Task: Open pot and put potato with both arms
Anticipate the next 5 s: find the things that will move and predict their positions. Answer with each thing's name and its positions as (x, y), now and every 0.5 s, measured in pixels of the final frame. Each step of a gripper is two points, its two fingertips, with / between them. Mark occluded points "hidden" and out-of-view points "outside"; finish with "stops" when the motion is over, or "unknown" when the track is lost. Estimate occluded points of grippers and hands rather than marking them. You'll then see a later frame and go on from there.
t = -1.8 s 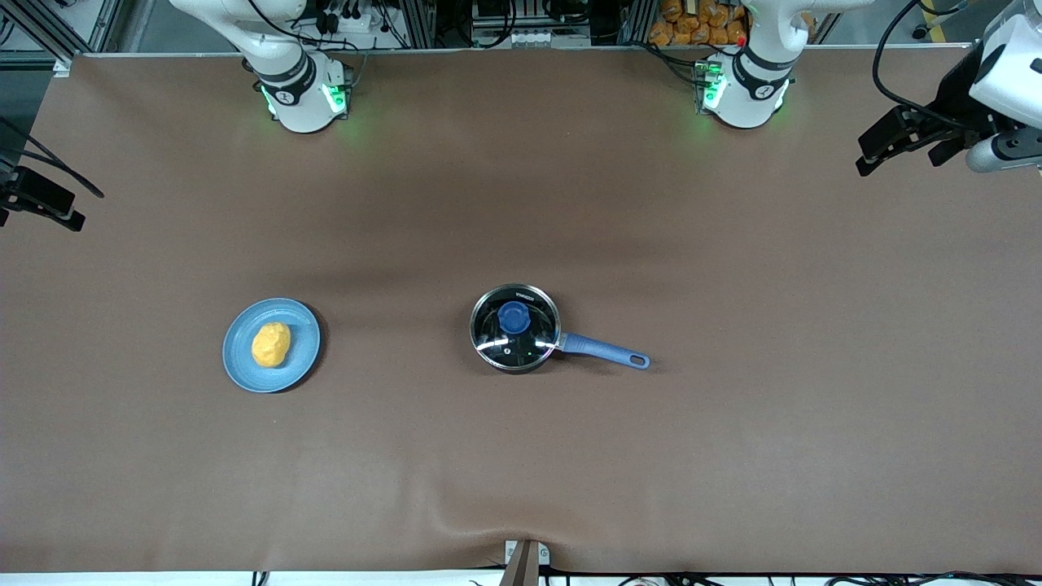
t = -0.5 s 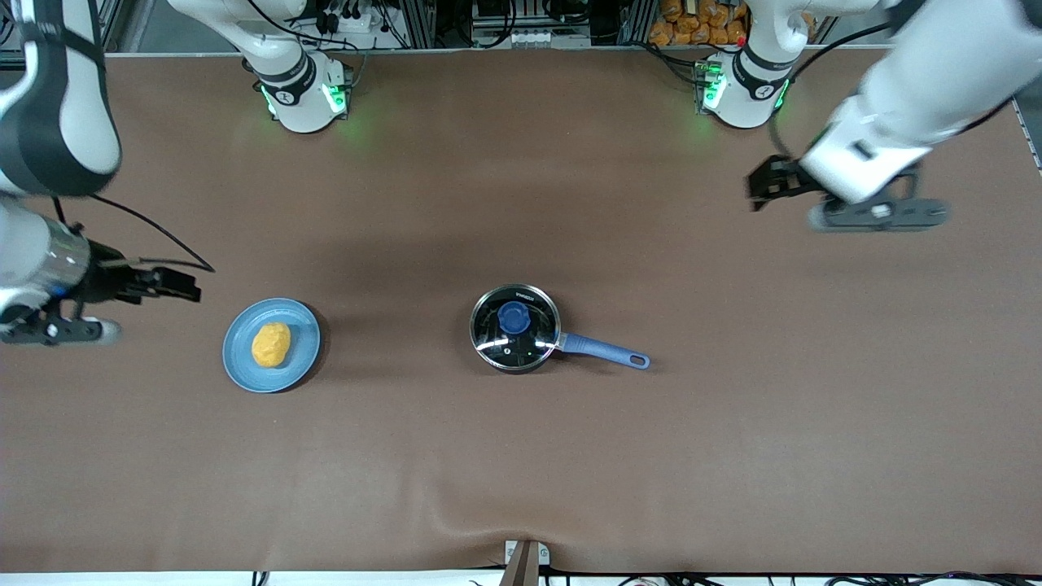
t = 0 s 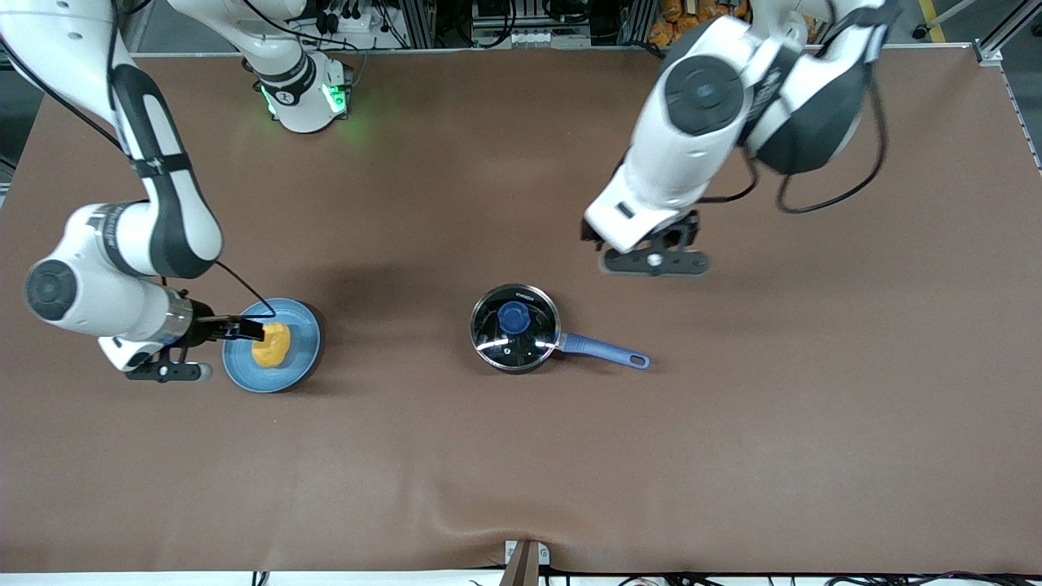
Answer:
yellow potato: (272, 343) (272, 343) (272, 343) (274, 345) (277, 349) (287, 352) (332, 352) (371, 350) (394, 345) (417, 339) (444, 334)
glass lid with blue knob: (515, 326) (515, 326) (515, 326) (515, 326) (515, 326) (515, 326) (516, 327) (520, 329) (534, 336) (549, 342) (575, 347)
robot's left gripper: (601, 245)/(660, 247) (530, 261)/(582, 267) (503, 260)/(553, 269) (486, 295)/(534, 298) (487, 305)/(534, 302) (492, 311)/(537, 304) (491, 320)/(532, 314) (495, 325)/(534, 319) (498, 326)/(527, 321) (509, 339)/(539, 333) (561, 342)/(594, 336)
robot's right gripper: (215, 336)/(259, 336) (241, 336)/(281, 338) (256, 339)/(294, 341) (265, 341)/(289, 342) (260, 347)/(285, 347) (278, 346)/(304, 346) (326, 347)/(353, 349) (366, 341)/(394, 344) (386, 337)/(413, 340) (398, 334)/(425, 338) (452, 322)/(480, 324)

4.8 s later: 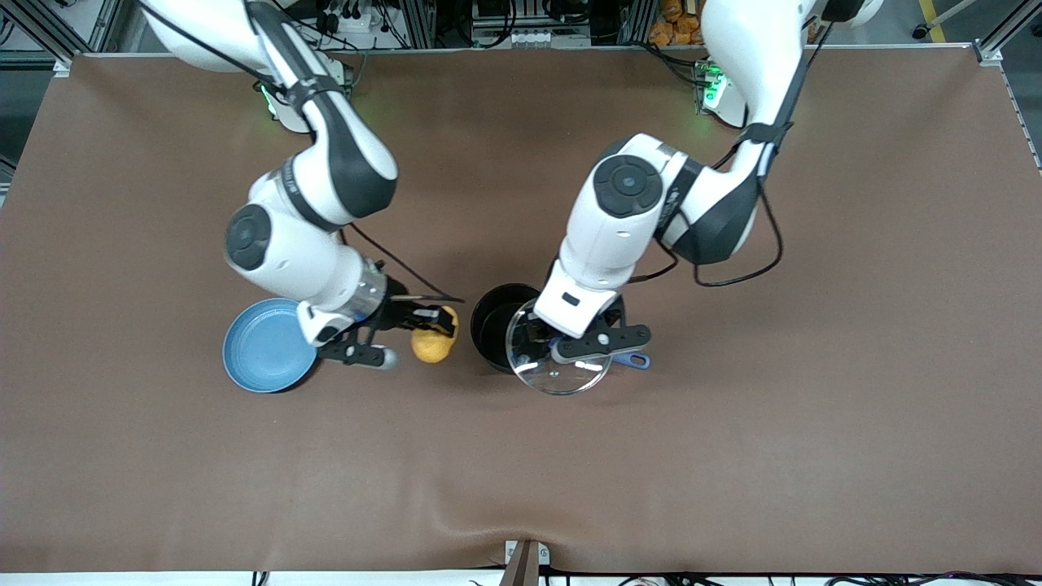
yellow potato: (433, 335) (466, 331) (498, 327) (520, 326) (523, 331) (525, 335) stops
glass lid with blue knob: (558, 347) (609, 348) (660, 349) (700, 354) (712, 364) (710, 368) (707, 366) (709, 365) (720, 363) (730, 358) (741, 353)
robot's left gripper: (543, 344)/(576, 339) (614, 346)/(649, 341) (663, 354)/(697, 349) (694, 359)/(726, 352) (705, 374)/(734, 367) (702, 376)/(730, 369) (701, 375)/(729, 368) (698, 371)/(725, 364) (711, 371)/(738, 365) (733, 356)/(760, 351) (741, 349)/(770, 346)
robot's right gripper: (425, 328)/(452, 331) (491, 315)/(519, 314) (503, 319)/(529, 316) (507, 324)/(532, 320) (509, 331)/(534, 328) (511, 332)/(536, 329) (509, 336)/(540, 333) (500, 337)/(533, 336) (446, 326)/(485, 326) (322, 336)/(373, 341) (204, 330)/(259, 332)

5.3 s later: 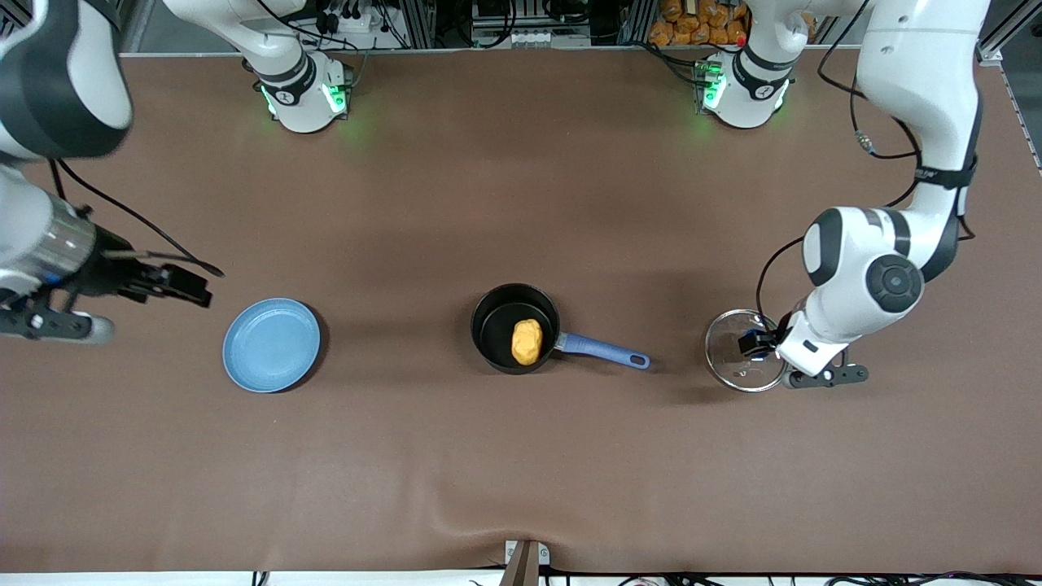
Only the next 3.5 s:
robot's left gripper: (746, 353)/(791, 348) (772, 338)/(824, 335) (798, 323)/(858, 321) (839, 286)/(905, 282) (863, 255)/(932, 249) (865, 225)/(934, 220) (876, 200)/(948, 196) (882, 193)/(955, 189)
robot's right gripper: (150, 297)/(207, 301) (103, 252)/(162, 258) (101, 243)/(160, 249) stops

